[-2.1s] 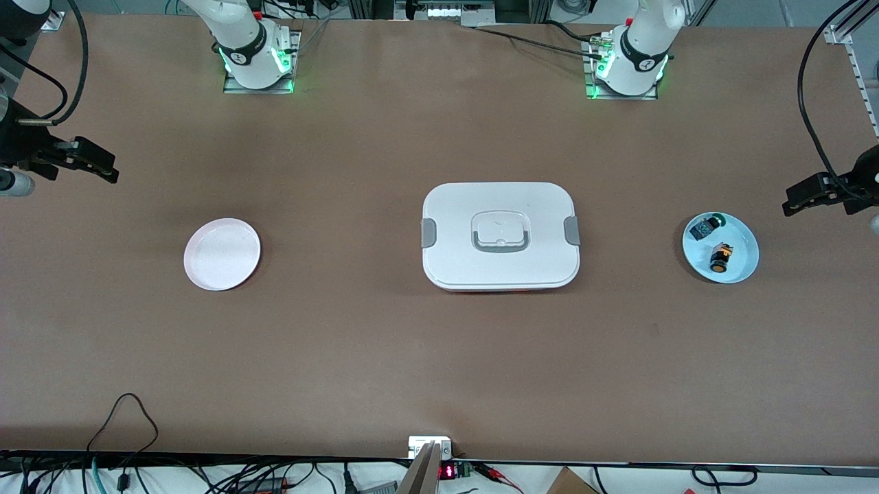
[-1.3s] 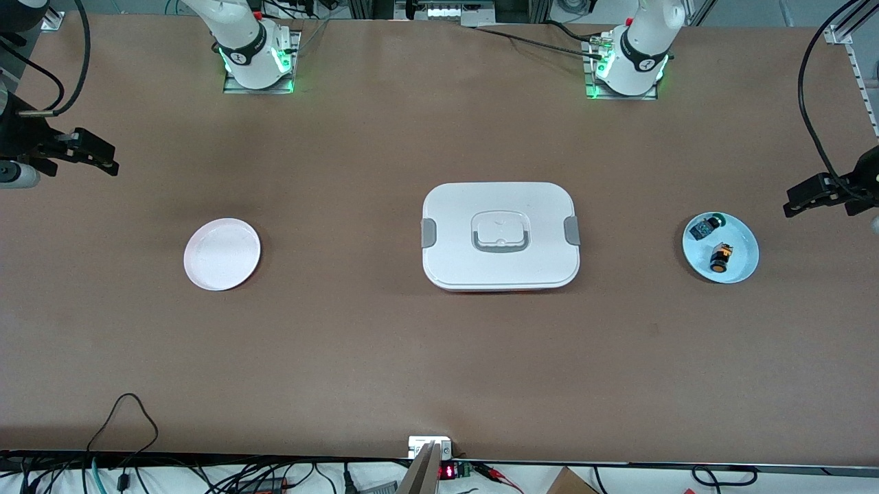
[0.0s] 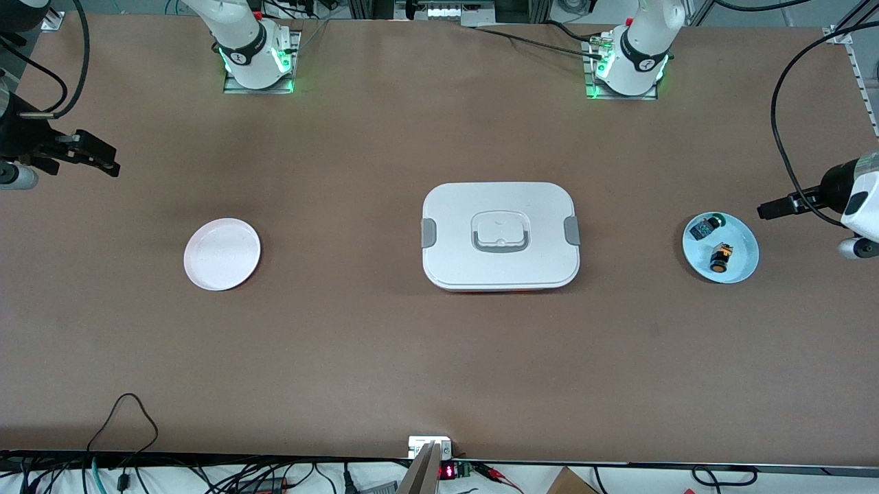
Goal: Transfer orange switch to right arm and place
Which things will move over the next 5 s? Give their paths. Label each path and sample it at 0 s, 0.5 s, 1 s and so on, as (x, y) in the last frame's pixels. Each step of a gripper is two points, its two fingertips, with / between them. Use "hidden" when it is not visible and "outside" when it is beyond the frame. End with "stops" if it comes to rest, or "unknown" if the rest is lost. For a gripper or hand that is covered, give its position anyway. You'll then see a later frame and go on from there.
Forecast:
robot's left gripper: (761, 212)/(809, 199) (751, 231)/(793, 210) (751, 263)/(784, 242) (727, 266)/(754, 245) (727, 276)/(748, 253) (724, 276)/(744, 252) (721, 276)/(740, 253) (720, 277)/(739, 253) (717, 276)/(736, 252) (713, 273)/(731, 251) (712, 272)/(728, 253)
robot's right gripper: (59, 170)/(115, 172) (64, 174)/(119, 176) (86, 185)/(139, 186) (96, 191)/(147, 191) (101, 191)/(153, 190) (102, 192)/(154, 192) (118, 193)/(168, 191) (190, 192)/(227, 184) (252, 196)/(265, 185) (306, 221)/(309, 211) (359, 216)/(356, 206)

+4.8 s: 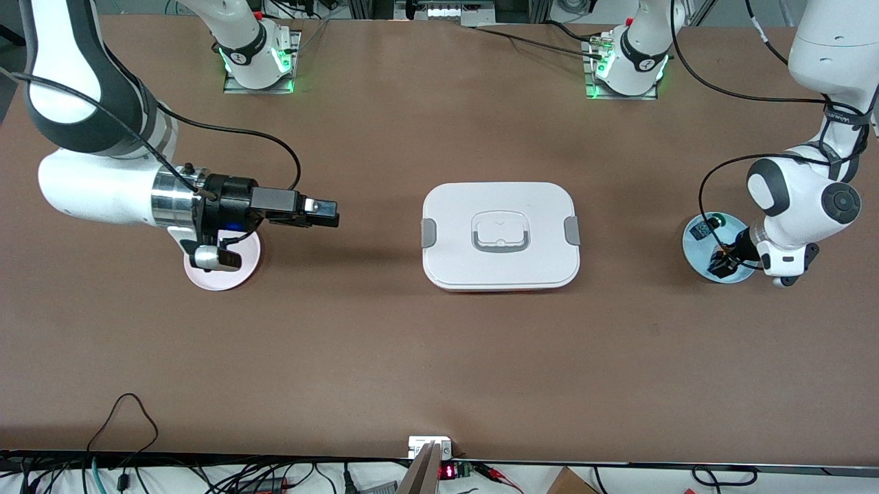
orange and black switch: (721, 258) (718, 262) (686, 275) (628, 260) (589, 242) (550, 224) (517, 211) (485, 209) (450, 207) stops
robot's left gripper: (712, 272)/(729, 252) (711, 274)/(730, 256) (676, 284)/(699, 271) (618, 275)/(652, 275) (574, 263)/(600, 266) (551, 251)/(556, 236) (508, 236)/(505, 202) (479, 238)/(475, 198) (443, 232)/(440, 192) stops
robot's right gripper: (341, 220)/(340, 211) (387, 206)/(384, 195) (421, 212)/(418, 202) (444, 204)/(442, 191) (454, 201)/(450, 191) (455, 205)/(451, 194) (452, 209)/(448, 194) (452, 212)/(449, 191) (455, 208)/(453, 187) (447, 206)/(439, 186) (445, 207)/(436, 186)

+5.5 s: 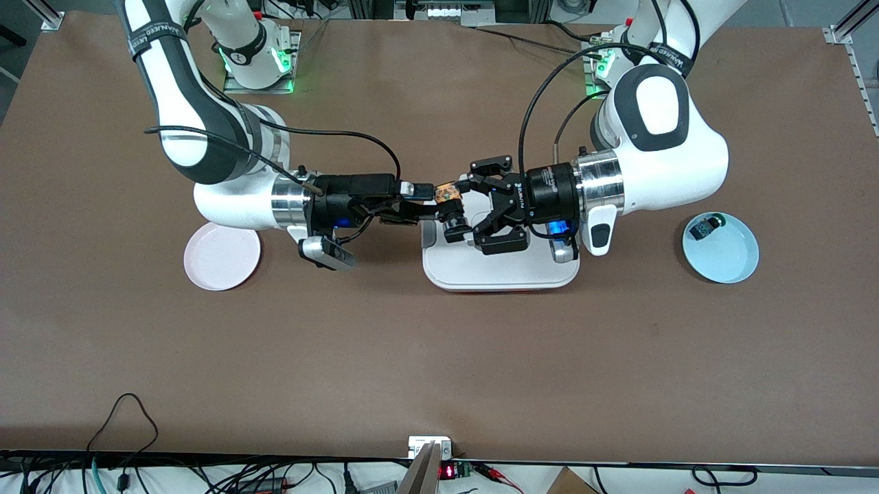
orange and black switch: (450, 207) (450, 207) (450, 207) (450, 207) (451, 208) (454, 212) (457, 213) (447, 216) (387, 234) (323, 245) (238, 254)
robot's left gripper: (444, 235)/(441, 194) (444, 235)/(441, 194) (445, 236)/(441, 195) (445, 236)/(442, 195) (446, 236)/(443, 196) (463, 249)/(457, 198) (517, 271)/(506, 217) (590, 277)/(582, 229) (643, 259)/(648, 218) (706, 242)/(732, 214) (745, 225)/(788, 206)
robot's right gripper: (446, 212)/(437, 193) (451, 213)/(442, 195) (455, 213)/(452, 204) (456, 213)/(453, 204) (456, 213)/(453, 205) (458, 214)/(455, 205) (460, 214)/(457, 204) (454, 218)/(452, 208) (386, 236)/(387, 225) (317, 246)/(324, 236) (226, 256)/(235, 245)

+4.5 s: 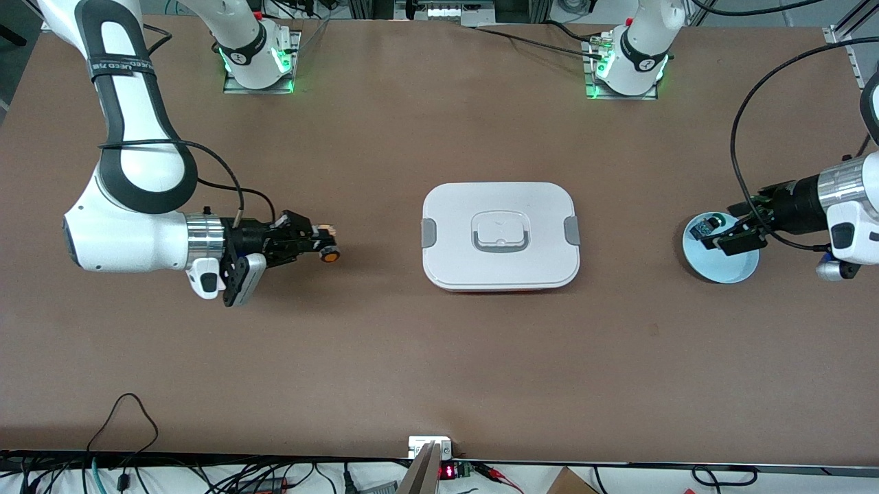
orange and black switch: (327, 244) (242, 253) (218, 256) (215, 258) (221, 258) stops
robot's left gripper: (704, 243)/(729, 214) (744, 225)/(786, 206) (742, 221)/(788, 206) (741, 223)/(790, 210) (756, 212)/(810, 201) (755, 217)/(808, 207) (751, 217)/(805, 207) (753, 217)/(807, 207) (753, 217)/(807, 207) (750, 211)/(804, 203) (749, 211)/(804, 203)
robot's right gripper: (320, 246)/(327, 236) (229, 256)/(238, 245) (192, 259)/(199, 246) (203, 267)/(207, 254) (212, 267)/(215, 255) (219, 262)/(222, 249) (210, 270)/(222, 241) (191, 271)/(220, 242) (173, 227)/(213, 223) (111, 213)/(162, 212) (34, 197)/(92, 202)

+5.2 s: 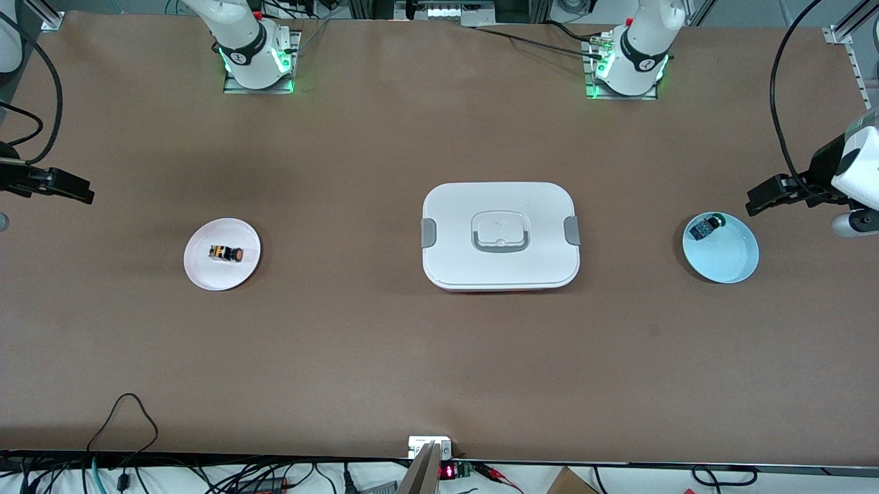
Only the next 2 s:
robot's right gripper: (33, 192)/(89, 198) (39, 180)/(95, 185) stops

